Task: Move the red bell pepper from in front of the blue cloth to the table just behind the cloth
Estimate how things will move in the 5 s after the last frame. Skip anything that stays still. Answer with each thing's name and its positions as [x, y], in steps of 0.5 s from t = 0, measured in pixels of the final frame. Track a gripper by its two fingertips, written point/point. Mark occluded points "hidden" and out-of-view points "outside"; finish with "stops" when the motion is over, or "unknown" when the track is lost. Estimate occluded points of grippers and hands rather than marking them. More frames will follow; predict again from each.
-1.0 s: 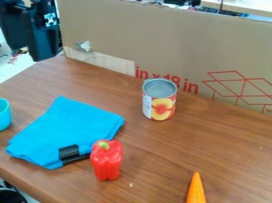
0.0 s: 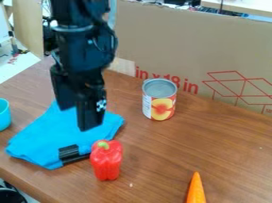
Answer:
red bell pepper: [107, 160] [107, 160] [107, 160] [107, 162] [107, 163] [107, 148] [81, 65] [30, 54] [19, 61] [32, 71] [45, 81]
black robot gripper: [68, 108]/[89, 128] [78, 121]/[96, 141] [91, 133]/[107, 153] [96, 140]/[107, 153] [101, 148]/[107, 153] [101, 132]/[106, 134] [70, 47]/[75, 48] [19, 38]/[23, 39] [11, 47]/[14, 49] [25, 58]/[28, 60] [39, 69]/[42, 70]

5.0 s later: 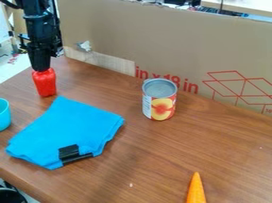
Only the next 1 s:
black robot gripper: [39, 69]/[42, 70] [35, 50]/[49, 56] [24, 44]/[45, 50]

